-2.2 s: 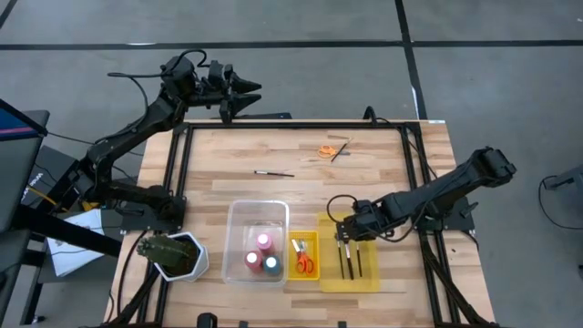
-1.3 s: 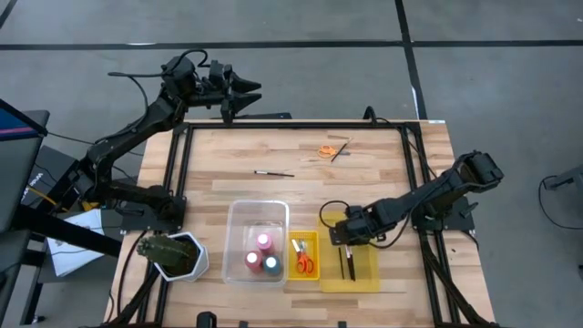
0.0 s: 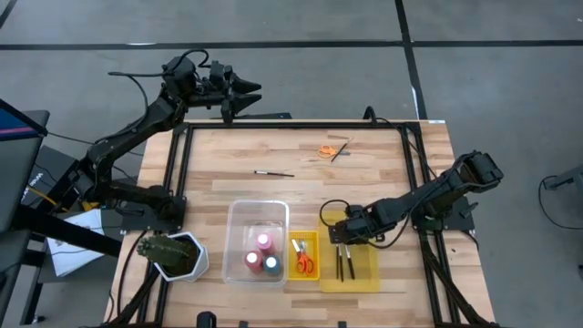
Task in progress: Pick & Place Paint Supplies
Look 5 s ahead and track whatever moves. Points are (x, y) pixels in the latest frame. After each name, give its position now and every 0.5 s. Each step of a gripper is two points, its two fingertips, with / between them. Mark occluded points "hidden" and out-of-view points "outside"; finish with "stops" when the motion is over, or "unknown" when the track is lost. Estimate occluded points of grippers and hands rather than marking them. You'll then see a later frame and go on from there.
robot's right gripper: (345, 242)/(347, 242) (342, 229)/(343, 229) (337, 210)/(339, 210) (338, 184)/(340, 184) (332, 159)/(333, 160) (339, 139)/(340, 140) (342, 123)/(345, 127) (349, 98)/(349, 104) (357, 93)/(358, 100) (346, 112)/(351, 120) (345, 134)/(352, 140)

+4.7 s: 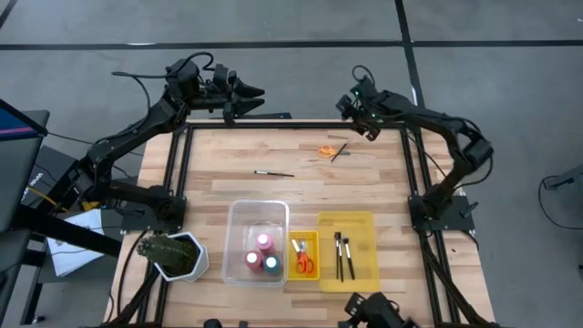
small light-orange scissors: (332, 152) (332, 152) (332, 152) (332, 152) (332, 152) (332, 152) (328, 153) (327, 156) (327, 159) (328, 163) (326, 166)
robot's right gripper: (342, 120)/(348, 127) (346, 137)/(353, 143) (347, 142)/(354, 147) (348, 139)/(354, 145) (342, 144)/(348, 150) (339, 146)/(346, 152) (335, 154)/(342, 159) (334, 156)/(340, 160) (336, 159)/(338, 160) (334, 162)/(334, 162) (331, 164)/(331, 164)

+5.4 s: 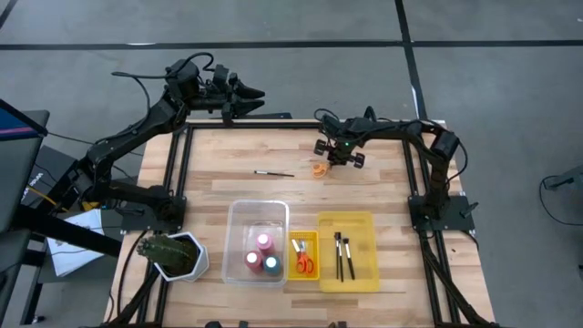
thin black paintbrush with silver ferrule: (335, 154) (333, 163) (333, 173) (340, 177) (356, 174) (362, 180) (363, 195) (359, 212) (363, 233) (371, 252) (358, 267)
robot's left gripper: (265, 95)/(264, 102) (265, 95)/(264, 102) (265, 95)/(265, 102) (265, 95)/(265, 103) (265, 95)/(265, 103) (265, 95)/(265, 103) (265, 99)/(265, 106) (265, 99)/(265, 106) (266, 100)/(265, 106) (280, 121)/(276, 130) (282, 127)/(278, 137)
robot's right gripper: (332, 164)/(332, 164) (335, 175)/(335, 175) (339, 184)/(339, 184) (342, 188)/(342, 188) (357, 184)/(357, 184) (365, 193)/(365, 193) (364, 208)/(364, 208) (356, 224)/(356, 224) (364, 246)/(364, 246) (373, 265)/(373, 265) (359, 282)/(359, 282)

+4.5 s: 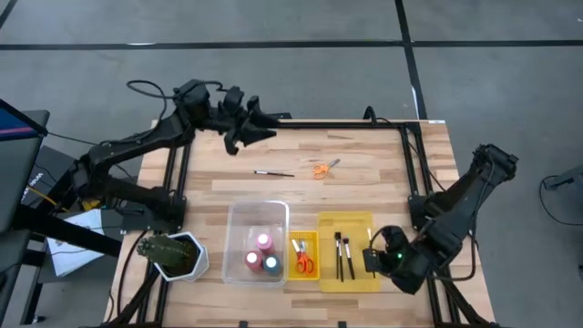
thin black paintbrush with silver ferrule: (372, 253) (357, 268) (349, 261) stops
robot's left gripper: (280, 123)/(276, 132) (282, 127)/(278, 137) (283, 131)/(278, 141) stops
robot's right gripper: (373, 266)/(373, 266) (358, 282)/(358, 282) (350, 273)/(350, 273) (348, 267)/(348, 267) (353, 262)/(353, 262) (350, 258)/(350, 258) (350, 264)/(350, 264) (346, 263)/(346, 263) (349, 264)/(349, 264) (343, 268)/(343, 268) (344, 269)/(345, 269)

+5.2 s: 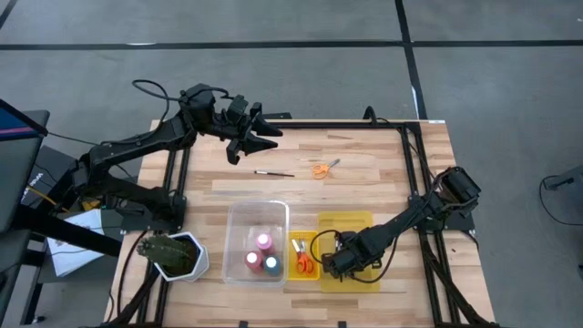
robot's left gripper: (282, 135)/(278, 145) (282, 135)/(278, 145) (282, 135)/(278, 145) (282, 135)/(278, 145) (282, 140)/(277, 149) (282, 143)/(277, 152) (284, 134)/(280, 144) (276, 92)/(278, 101) (268, 78)/(273, 86) (273, 83)/(278, 92) (268, 100)/(275, 107)
robot's right gripper: (344, 269)/(346, 269) (343, 271)/(345, 271) (341, 266)/(343, 266) (335, 258)/(337, 258) (316, 247)/(317, 246) (311, 208)/(311, 208) (334, 163)/(334, 163) (345, 131)/(345, 131) (355, 113)/(355, 113) (362, 115)/(362, 115) (360, 116)/(361, 116)

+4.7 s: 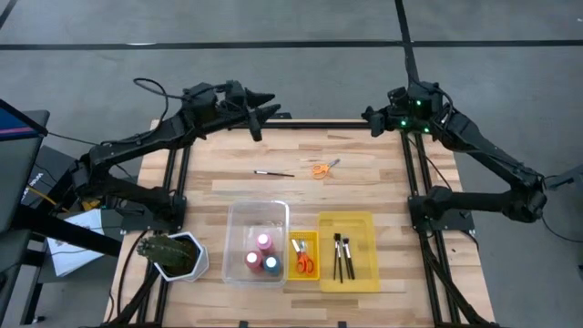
robot's left gripper: (275, 94)/(280, 103) (268, 109)/(275, 114) (297, 91)/(303, 99) (327, 115)/(331, 123) (336, 139)/(338, 149) (331, 156)/(331, 166) (328, 169)/(329, 177) (323, 172)/(324, 179) (322, 174)/(323, 180) (317, 180)/(318, 187) (319, 176)/(320, 182)
robot's right gripper: (361, 115)/(362, 115) (360, 116)/(360, 115) (358, 113)/(358, 113) (365, 107)/(365, 107) (375, 96)/(376, 96) (373, 104)/(374, 104) stops

